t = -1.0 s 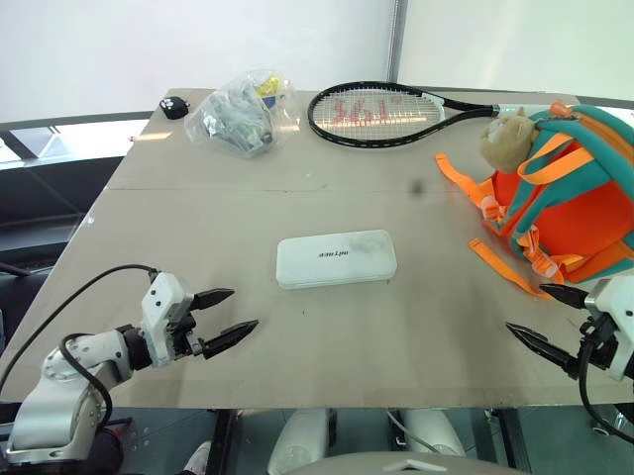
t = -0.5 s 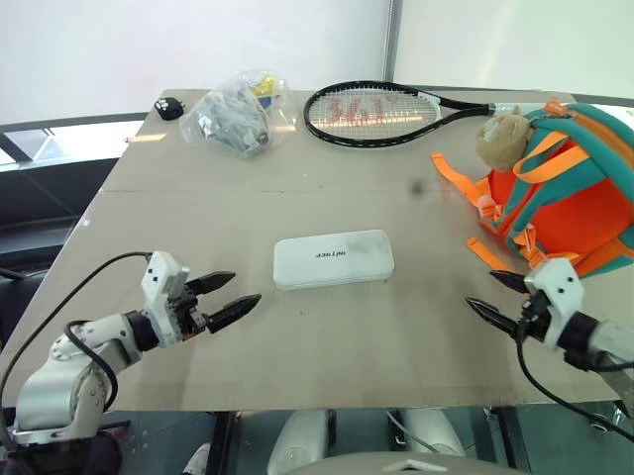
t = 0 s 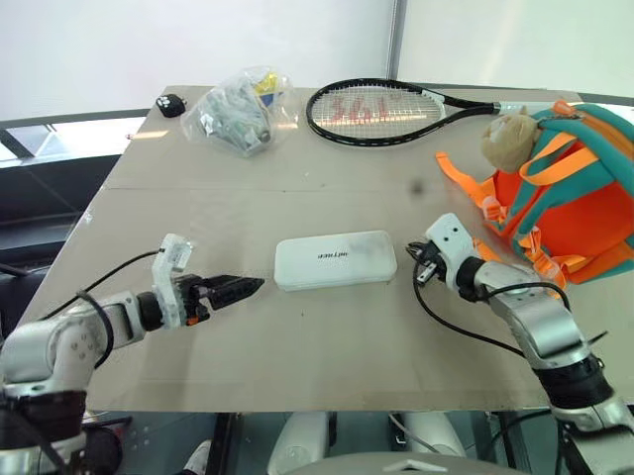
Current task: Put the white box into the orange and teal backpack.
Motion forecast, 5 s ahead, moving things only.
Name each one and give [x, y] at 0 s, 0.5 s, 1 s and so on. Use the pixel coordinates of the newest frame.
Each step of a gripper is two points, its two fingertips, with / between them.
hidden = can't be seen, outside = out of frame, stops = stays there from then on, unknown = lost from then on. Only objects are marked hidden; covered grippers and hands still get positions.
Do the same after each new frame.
white box: [336, 259] [328, 258] [317, 260] [335, 243] [352, 226] [331, 200] [256, 126] [287, 139] [350, 147] [359, 131] hidden
orange and teal backpack: [569, 194] [569, 194] [569, 194] [567, 193] [566, 191] [563, 181] [464, 175] [453, 186] [486, 203] [497, 216] [479, 233]
beige plush keychain: [507, 142] [507, 142] [507, 142] [506, 142] [504, 141] [505, 126] [392, 161] [392, 195] [416, 214] [417, 209] [392, 220]
left gripper: [248, 279]/[265, 281] [287, 263]/[302, 258] [291, 264]/[306, 258] [307, 250]/[321, 244] [324, 236]/[337, 229] [305, 212]/[316, 205] [240, 145]/[247, 137] [265, 155]/[274, 155] [326, 150]/[333, 167] [333, 131]/[339, 148] [361, 184]/[364, 206]
right gripper: [414, 243]/[405, 248] [390, 244]/[384, 249] [380, 246]/[375, 250] [444, 231]/[434, 234] [508, 216]/[493, 217] [502, 164]/[491, 165] [423, 190]/[414, 193] [433, 218]/[426, 222] [450, 239]/[443, 244] [464, 244]/[457, 249] [436, 248]/[428, 253]

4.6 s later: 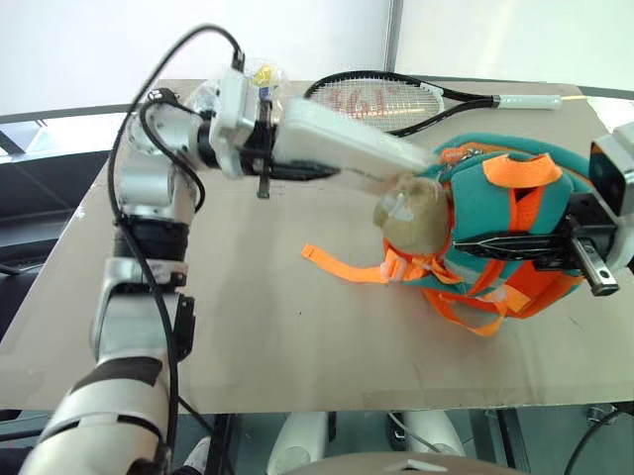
orange and teal backpack: [496, 223] [475, 235] [453, 247] [438, 236] [440, 235] [435, 229] [429, 210] [443, 200] [469, 105] [434, 158] [426, 157]
beige plush keychain: [413, 214] [387, 222] [362, 230] [346, 166] [353, 173] [330, 174] [303, 225] [310, 249] [314, 137] [320, 204] [307, 207]
left gripper: [335, 150]/[341, 170] [368, 193]/[369, 215] [401, 236]/[398, 259] [331, 182]/[334, 203] [353, 182]/[365, 191] [339, 184]/[349, 181] [309, 233]/[319, 230] [319, 252]/[328, 251] [325, 142]/[332, 138] [327, 206]/[337, 209] [289, 224]/[316, 230]
right gripper: [460, 240]/[453, 245] [430, 250]/[422, 254] [400, 259]/[391, 263] [412, 250]/[404, 254] [412, 245]/[404, 249] [427, 209]/[419, 213] [473, 143]/[465, 147] [492, 133]/[484, 138] [537, 88]/[527, 93] [472, 172]/[457, 182] [514, 185]/[473, 217]

